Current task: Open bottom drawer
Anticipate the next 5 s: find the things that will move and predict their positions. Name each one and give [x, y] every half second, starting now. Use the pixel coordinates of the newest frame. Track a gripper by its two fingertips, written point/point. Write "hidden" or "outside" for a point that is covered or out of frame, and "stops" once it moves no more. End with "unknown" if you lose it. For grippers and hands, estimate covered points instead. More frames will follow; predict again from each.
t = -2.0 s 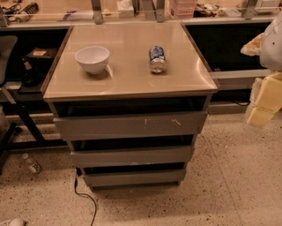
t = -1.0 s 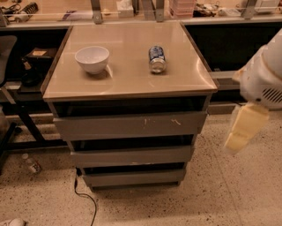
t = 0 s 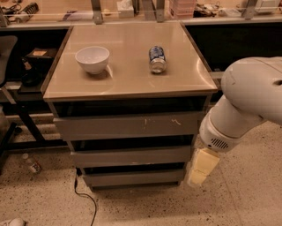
robot gripper with yellow fingers: [193, 185]/[198, 125] [182, 203]/[189, 149] [172, 221]/[180, 173] [170, 221]/[177, 173] [165, 217]/[173, 173] [162, 213]/[171, 172] [161, 210]/[171, 171] [162, 208]/[171, 171] [162, 205]/[171, 170] [162, 202]/[171, 169] [160, 199]/[170, 168]

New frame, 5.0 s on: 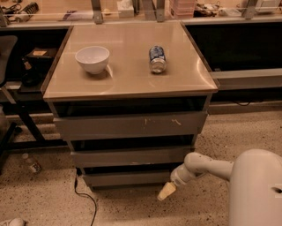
robot gripper with yellow fingers: [160, 199]/[170, 168] [159, 199]/[169, 168] [156, 196]/[168, 168] [156, 195]/[168, 168] [156, 193]/[170, 168] [155, 193]/[169, 167] [155, 191]/[168, 166] [155, 193]/[169, 167] [156, 194]/[169, 169] [157, 196]/[170, 171] [158, 199]/[171, 173]

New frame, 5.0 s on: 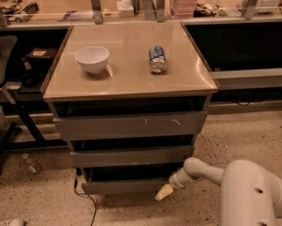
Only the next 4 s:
gray drawer: [134, 179] [135, 181] [135, 183] [135, 184] [135, 184] [135, 186] [135, 190] [135, 192] [135, 194]
robot gripper with yellow fingers: [158, 199]/[171, 173] [159, 200]/[172, 175] [161, 205]/[175, 179] [158, 204]/[172, 179] [158, 206]/[171, 180] [159, 210]/[173, 184] [161, 217]/[175, 190] [161, 220]/[175, 194] [161, 224]/[175, 197]

